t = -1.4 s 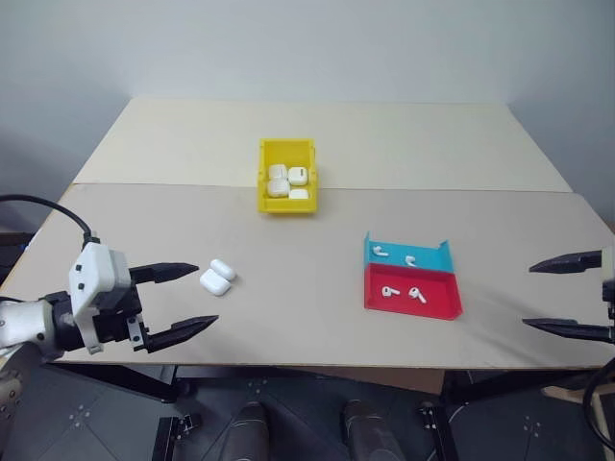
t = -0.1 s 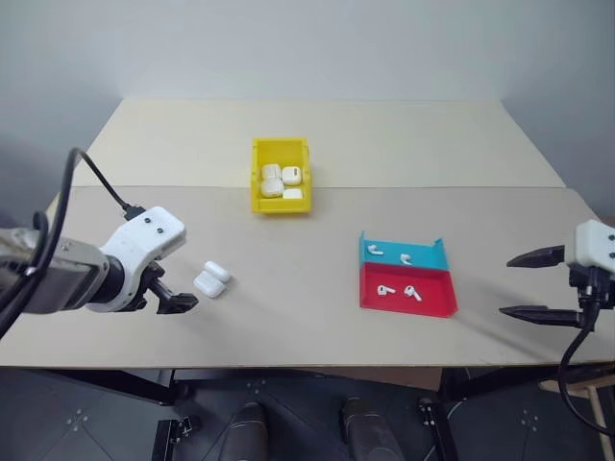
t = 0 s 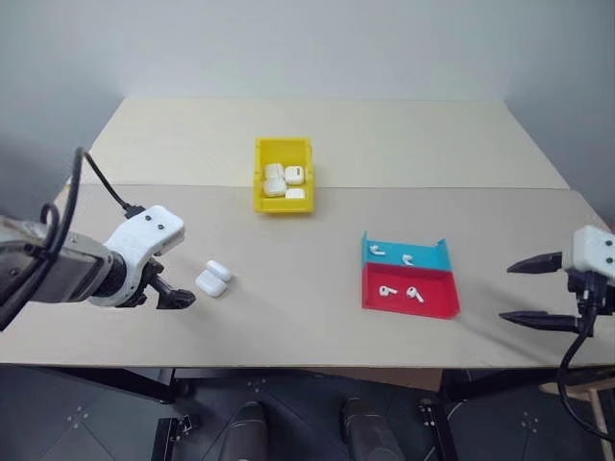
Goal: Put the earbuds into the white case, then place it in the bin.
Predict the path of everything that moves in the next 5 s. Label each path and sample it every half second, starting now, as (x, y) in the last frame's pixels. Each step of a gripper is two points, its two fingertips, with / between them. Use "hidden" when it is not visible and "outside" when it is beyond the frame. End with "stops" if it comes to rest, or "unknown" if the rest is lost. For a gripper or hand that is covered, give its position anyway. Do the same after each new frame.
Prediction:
white earbud case: (217, 278) (217, 278) (217, 278) (223, 262) (236, 223) (271, 232) (301, 265) (303, 265) (305, 266) stops
left gripper: (175, 264)/(196, 299) (186, 266)/(210, 296) (197, 268)/(223, 294) (209, 254)/(236, 278) (223, 215)/(251, 242) (259, 223)/(288, 252) (292, 250)/(321, 282) (295, 250)/(323, 283) (297, 250)/(326, 283) stops
right gripper: (506, 270)/(498, 315) (510, 280)/(499, 324) (513, 291)/(500, 333) (515, 291)/(500, 332) (516, 282)/(501, 323) (491, 266)/(480, 307) (423, 262)/(418, 296) (418, 268)/(414, 298) (414, 273)/(410, 300) (410, 278)/(407, 302) (414, 284)/(413, 295)

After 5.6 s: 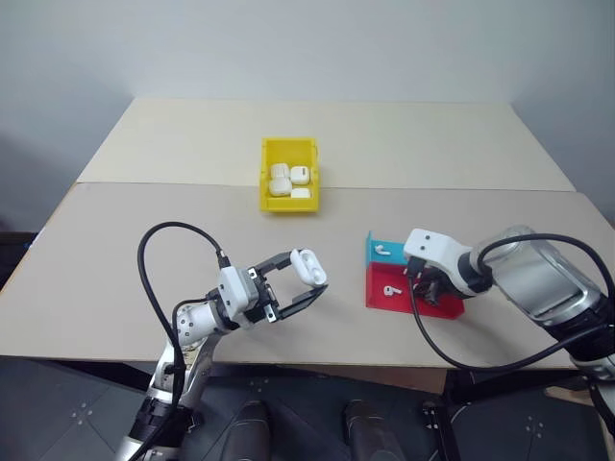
white earbud case: (307, 268) (335, 230) (346, 257) (348, 260) (348, 260) (332, 265) (307, 276) (304, 278) stops
white earbud: hidden (420, 223) (400, 179) (360, 228) (356, 239) (335, 253) (308, 265) (303, 267) stops
left gripper: (300, 253)/(329, 285) (327, 216)/(362, 253) (340, 239)/(369, 291) (342, 241)/(372, 295) (342, 241)/(372, 295) (326, 249)/(353, 294) (301, 262)/(323, 297) (298, 265)/(320, 298) stops
right gripper: (415, 286)/(414, 293) (417, 217)/(412, 230) (391, 167)/(389, 189) (353, 215)/(352, 237) (350, 220)/(349, 248) (374, 205)/(372, 248) (398, 194)/(396, 224) (381, 219)/(383, 242) (373, 234)/(378, 251) (370, 241)/(375, 254) (372, 245)/(376, 252)

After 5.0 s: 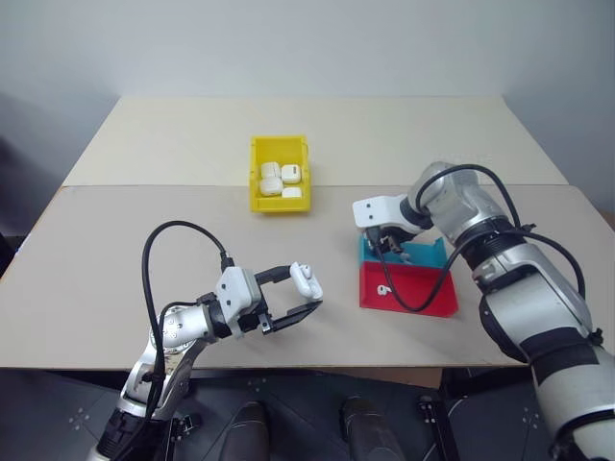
white earbud case: (306, 282) (306, 282) (316, 269) (342, 247) (364, 235) (364, 238) (364, 240) (366, 246) (372, 257) (381, 262) (380, 258)
white earbud: (306, 272) (306, 272) (317, 258) (343, 235) (366, 224) (367, 226) (367, 227) (370, 234) (375, 247) hidden hidden
white earbud: hidden hidden (395, 196) (411, 177) (409, 193) (380, 227) (375, 242) (376, 253) (380, 265) hidden hidden
left gripper: (300, 269)/(323, 302) (300, 269)/(323, 302) (309, 255)/(334, 290) (335, 232)/(361, 273) (357, 221)/(382, 265) (358, 223)/(383, 269) (358, 225)/(384, 272) (361, 230)/(384, 276) (367, 242)/(384, 284) (375, 243)/(392, 287) (375, 238)/(389, 282)
right gripper: (372, 245)/(376, 252) (372, 245)/(376, 252) (388, 205)/(387, 216) (411, 169)/(406, 183) (409, 182)/(406, 198) (380, 216)/(376, 231) (373, 232)/(368, 248) (373, 227)/(368, 243) (382, 203)/(379, 211) (356, 241)/(354, 247) (373, 242)/(372, 247)

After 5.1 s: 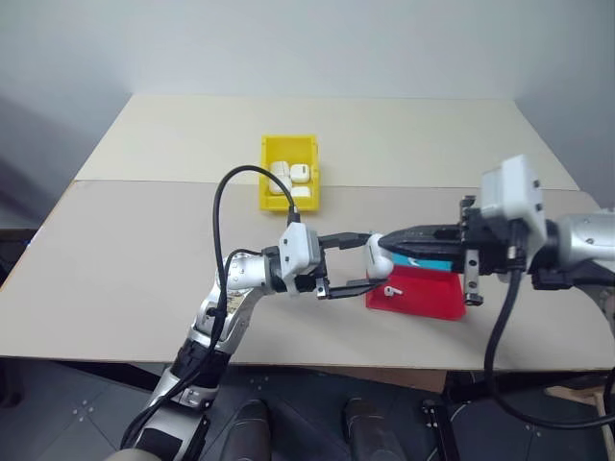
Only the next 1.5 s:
white earbud case: (379, 256) (323, 156) (285, 151) (281, 185)
left gripper: (375, 237)/(388, 280) (309, 152)/(340, 171) (280, 149)/(314, 163) (296, 176)/(326, 201)
right gripper: (379, 240)/(378, 245) (413, 202)/(412, 207) (420, 223)/(419, 227) (429, 242)/(428, 246)

